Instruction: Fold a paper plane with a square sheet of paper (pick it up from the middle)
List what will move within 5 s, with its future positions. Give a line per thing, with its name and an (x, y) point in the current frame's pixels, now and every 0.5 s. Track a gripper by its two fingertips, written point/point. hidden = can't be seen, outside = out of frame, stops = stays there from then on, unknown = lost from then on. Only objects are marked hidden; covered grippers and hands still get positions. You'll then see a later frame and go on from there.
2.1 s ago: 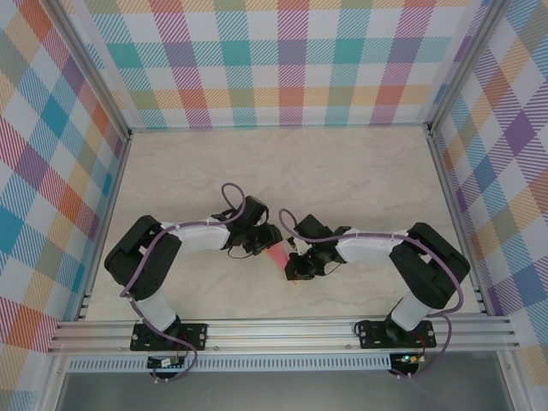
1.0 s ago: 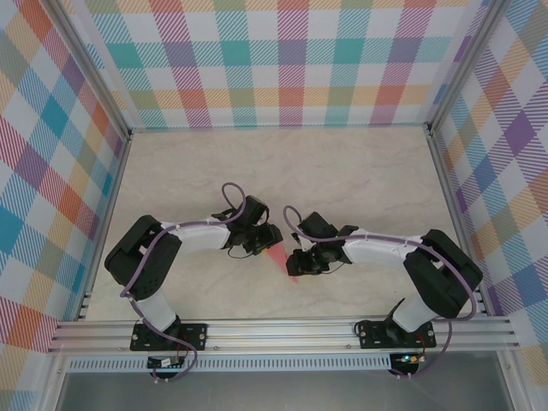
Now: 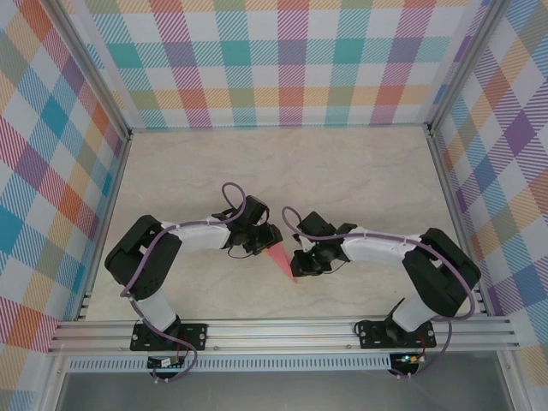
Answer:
robot's left gripper: (269, 246)/(279, 241) (269, 246)/(279, 241) (269, 246)/(279, 241) (268, 245)/(279, 240) (264, 243)/(274, 238) (257, 237)/(267, 232) (246, 230)/(256, 225) (269, 234)/(276, 231) (275, 247)/(281, 245) stops
robot's right gripper: (294, 273)/(299, 273) (278, 264)/(279, 264) (280, 267)/(281, 267) (283, 267)/(283, 267) (284, 266)/(284, 266) (284, 266)/(284, 266) (284, 267)/(284, 267) (284, 267)/(284, 267) (285, 266)/(285, 267) (278, 258)/(279, 259) (281, 261)/(282, 261)

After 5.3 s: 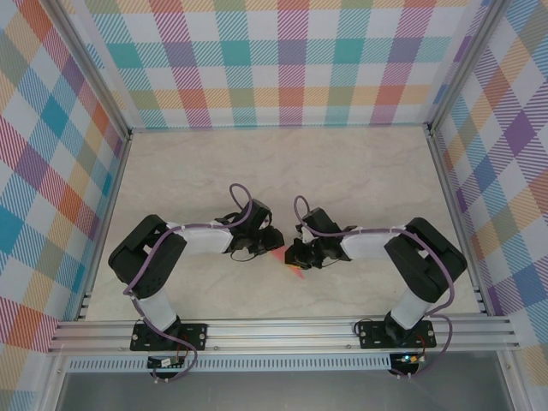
robot's left gripper: (275, 246)/(281, 244) (275, 246)/(281, 244) (275, 246)/(281, 244) (275, 246)/(281, 244) (275, 246)/(281, 244) (275, 246)/(281, 244) (277, 245)/(283, 244) (278, 244)/(285, 243) (274, 234)/(282, 231) (275, 239)/(282, 236) (273, 240)/(279, 237)
robot's right gripper: (285, 262)/(287, 263) (289, 265)/(291, 266) (290, 272)/(292, 272) (295, 274)/(296, 274) (298, 275)/(299, 276) (297, 269)/(302, 270) (287, 256)/(290, 257) (288, 261)/(290, 261) stops

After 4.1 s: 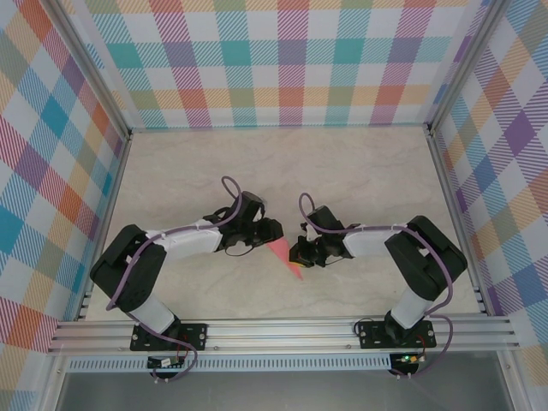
robot's left gripper: (273, 236)/(281, 233) (275, 240)/(282, 237) (271, 238)/(277, 235) (259, 231)/(266, 227) (262, 226)/(269, 222) (275, 247)/(282, 245) (275, 247)/(282, 244) (275, 246)/(281, 244) (275, 245)/(281, 243) (284, 242)/(291, 240) (286, 253)/(293, 250)

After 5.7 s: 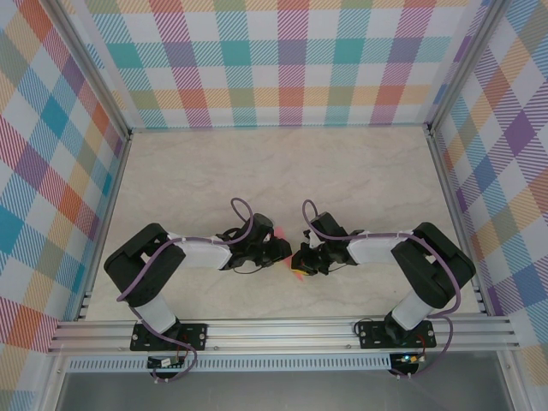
robot's left gripper: (284, 256)/(290, 253) (276, 249)/(282, 246) (260, 237)/(266, 233) (255, 226)/(262, 222) (262, 234)/(273, 230) (263, 240)/(281, 234) (268, 241)/(287, 236) (267, 245)/(278, 242) (264, 248)/(265, 247) (260, 250)/(260, 250) (261, 249)/(261, 249)
robot's right gripper: (291, 269)/(293, 270) (291, 269)/(292, 270) (291, 269)/(292, 270) (291, 269)/(292, 270) (291, 262)/(294, 263) (309, 250)/(318, 254) (312, 251)/(323, 256) (310, 253)/(322, 258) (296, 250)/(309, 254) (286, 250)/(298, 252) (282, 253)/(293, 255)

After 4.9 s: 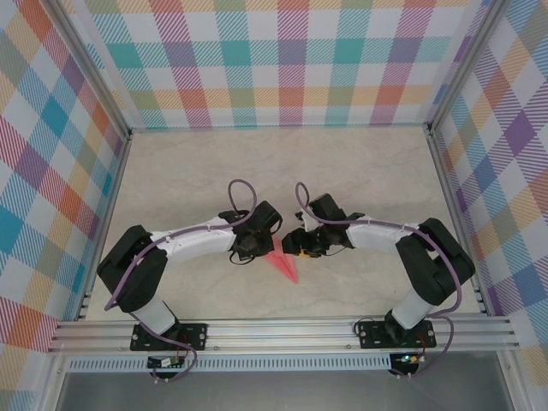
pink folded paper plane: (279, 254) (279, 255) (279, 255) (279, 255) (279, 256) (278, 256) (285, 251) (297, 244) (300, 243) (301, 243) (305, 239)
robot's left gripper: (261, 249)/(261, 249) (260, 249)/(261, 249) (261, 249)/(261, 249) (261, 249)/(261, 249) (261, 249)/(261, 249) (261, 248)/(261, 248) (257, 245)/(263, 243) (248, 243)/(256, 240) stops
robot's right gripper: (282, 252)/(293, 253) (277, 260)/(288, 260) (277, 262)/(286, 261) (276, 260)/(282, 258) (275, 261)/(283, 259) (277, 262)/(282, 260) (286, 253)/(286, 253) (298, 239)/(300, 239) (298, 244)/(304, 243) (296, 245)/(304, 245) (300, 241)/(308, 241)

